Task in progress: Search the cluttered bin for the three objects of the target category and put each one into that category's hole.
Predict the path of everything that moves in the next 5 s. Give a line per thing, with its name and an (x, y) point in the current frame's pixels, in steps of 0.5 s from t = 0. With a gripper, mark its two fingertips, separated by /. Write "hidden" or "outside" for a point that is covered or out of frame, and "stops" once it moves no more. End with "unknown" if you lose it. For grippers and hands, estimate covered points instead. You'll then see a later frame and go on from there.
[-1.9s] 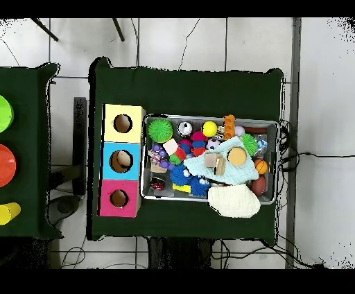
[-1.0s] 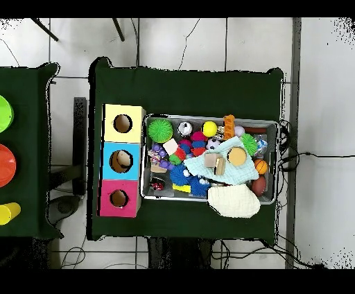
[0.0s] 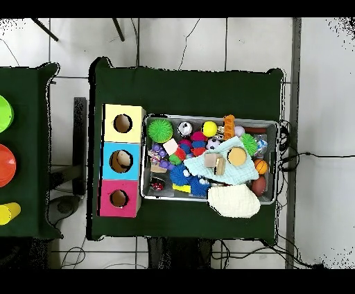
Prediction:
gripper: outside outside outside (112, 282)/(118, 284) (112, 264)/(117, 266) (115, 246)/(120, 249) (113, 239)/(118, 242) (105, 243)/(110, 245) (95, 237)/(101, 239) (84, 215)/(90, 218) (84, 194)/(89, 196)

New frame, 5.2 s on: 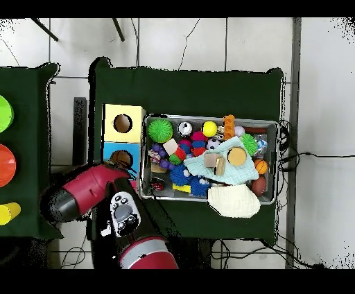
gripper: (89, 184)/(94, 186) (96, 174)/(101, 177) (96, 174)/(101, 177) (98, 175)/(104, 178) (92, 182)/(98, 185) (88, 185)/(94, 188) (110, 180)/(115, 184) (124, 179)/(129, 182) (98, 181)/(103, 183) (89, 181)/(95, 183) (92, 178)/(97, 180)

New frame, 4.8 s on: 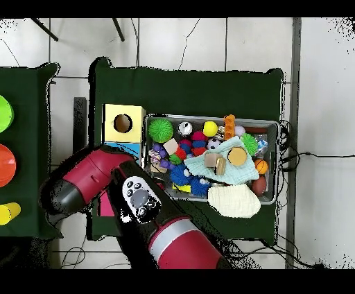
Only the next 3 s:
gripper: (90, 178)/(95, 180) (97, 176)/(103, 178) (106, 169)/(111, 172) (110, 161)/(116, 163) (112, 153)/(118, 156) (122, 151)/(127, 154) (131, 151)/(135, 153)

